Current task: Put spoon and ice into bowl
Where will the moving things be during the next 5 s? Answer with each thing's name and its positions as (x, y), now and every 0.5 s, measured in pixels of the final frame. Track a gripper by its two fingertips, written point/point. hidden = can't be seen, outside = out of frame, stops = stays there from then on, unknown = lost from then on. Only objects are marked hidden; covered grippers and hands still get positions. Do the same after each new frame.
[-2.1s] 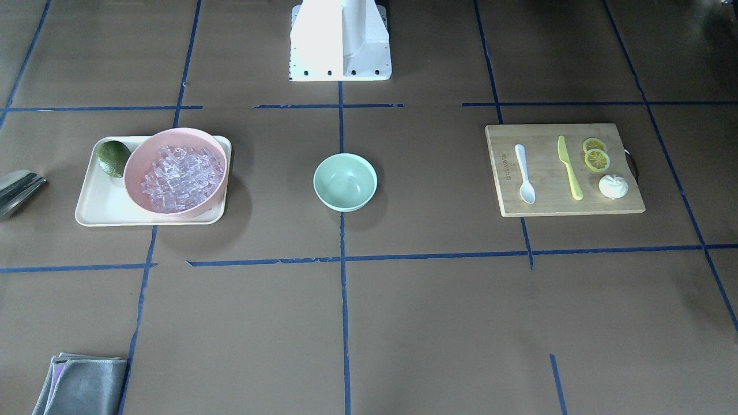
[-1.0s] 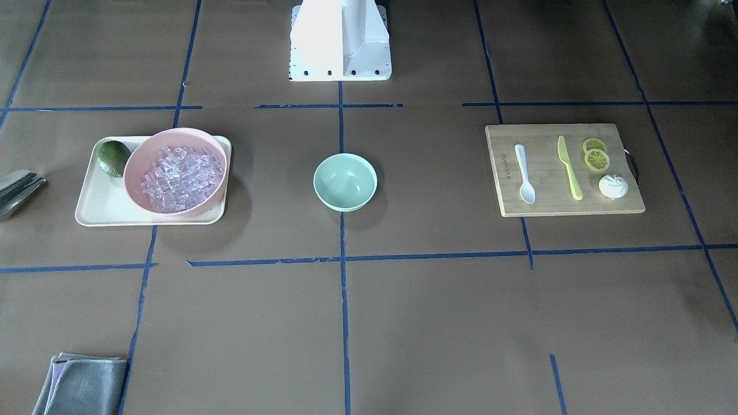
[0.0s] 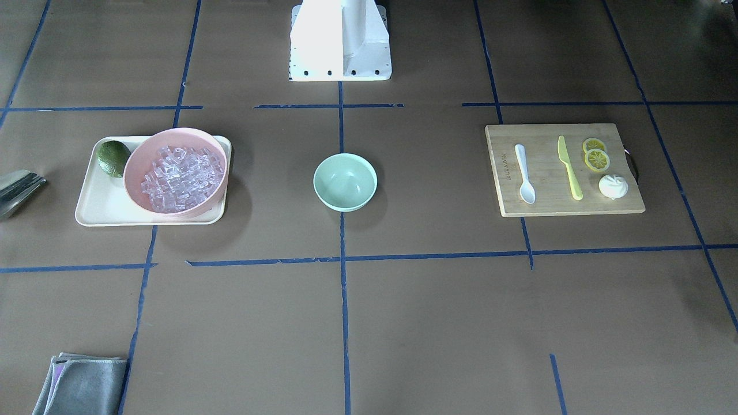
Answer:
white plastic spoon: (525, 175) (525, 175) (525, 175) (525, 175) (525, 175) (507, 174) (470, 171) (432, 169) (396, 170) (360, 172) (347, 173)
robot's left gripper: outside outside/(702, 139) (609, 164)/(570, 156) (542, 176)/(506, 169) (536, 178)/(505, 173) (526, 178)/(515, 176) (512, 176)/(507, 175) (425, 168)/(419, 167) (354, 170)/(347, 170) (354, 173)/(339, 172) (377, 166)/(337, 164)

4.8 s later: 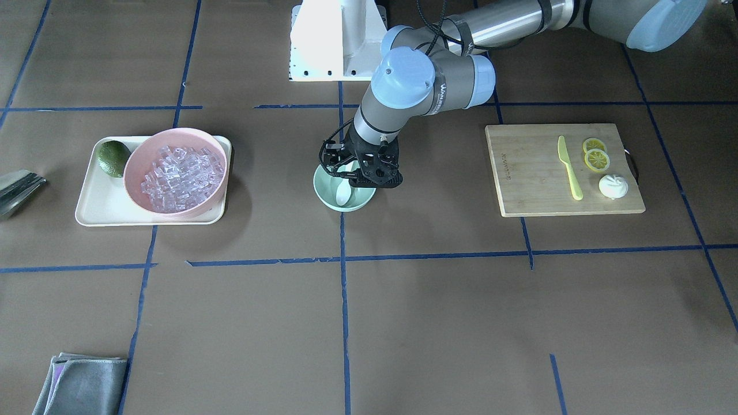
clear ice cube: (182, 172) (182, 172) (182, 172) (182, 172) (182, 172) (182, 172) (182, 172) (221, 178) (271, 186) (321, 194) (338, 197)
robot's left gripper: (366, 171)/(330, 170) (415, 155)/(377, 153) (465, 147)/(428, 145) (471, 146)/(434, 145) (471, 146)/(434, 145) (471, 145)/(434, 145) (471, 145)/(433, 144) (476, 143)/(438, 142) (499, 135)/(461, 134) (507, 133)/(469, 132) (543, 129)/(505, 128)
robot's right gripper: outside (13, 137)/outside (149, 157)/(106, 159) (199, 159)/(159, 162) (197, 165)/(159, 171) (188, 172)/(162, 176) (184, 172)/(172, 174) (253, 154)/(241, 156) (331, 160)/(320, 160) (352, 171)/(334, 170) (331, 170)/(291, 168)

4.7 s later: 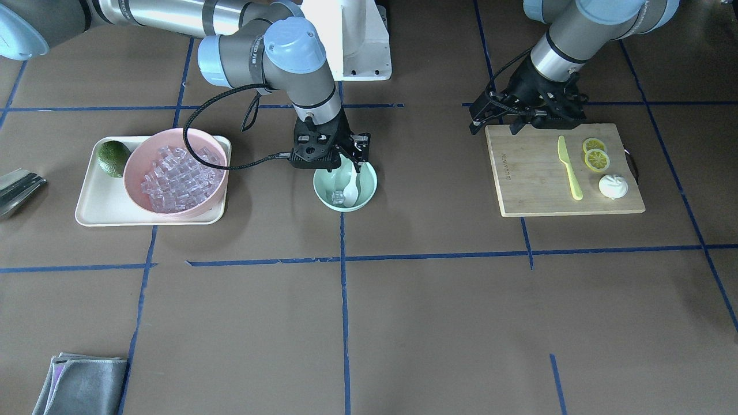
robot's left gripper: (510, 132)/(473, 132) (573, 126)/(534, 123) (680, 125)/(638, 117) outside/(734, 111) outside outside outside outside stops
robot's right gripper: (355, 171)/(331, 171) (288, 167)/(246, 167) (107, 154)/(60, 160) outside outside outside outside stops

